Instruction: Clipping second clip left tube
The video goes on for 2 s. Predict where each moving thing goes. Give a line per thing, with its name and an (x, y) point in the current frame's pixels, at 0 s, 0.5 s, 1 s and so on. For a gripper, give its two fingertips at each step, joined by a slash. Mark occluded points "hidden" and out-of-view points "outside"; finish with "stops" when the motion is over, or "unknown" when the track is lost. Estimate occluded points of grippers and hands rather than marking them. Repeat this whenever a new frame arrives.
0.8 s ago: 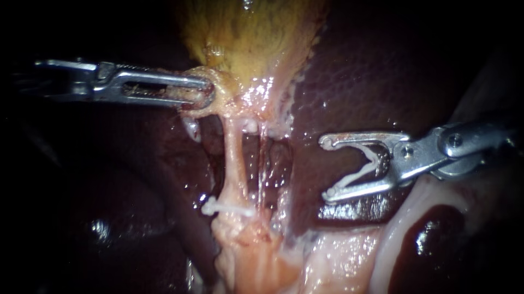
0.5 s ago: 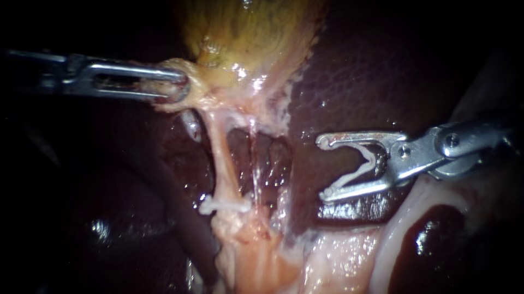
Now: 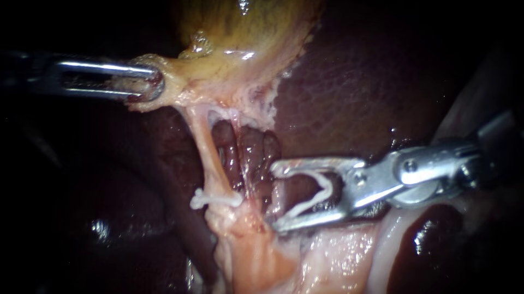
white surgical clip: (305, 194) (260, 189) (232, 203) (214, 212) (213, 216)
right gripper: (273, 168)/(274, 227) (232, 167)/(228, 218) (198, 182)/(200, 234) (178, 198)/(182, 238) (178, 215)/(182, 226)

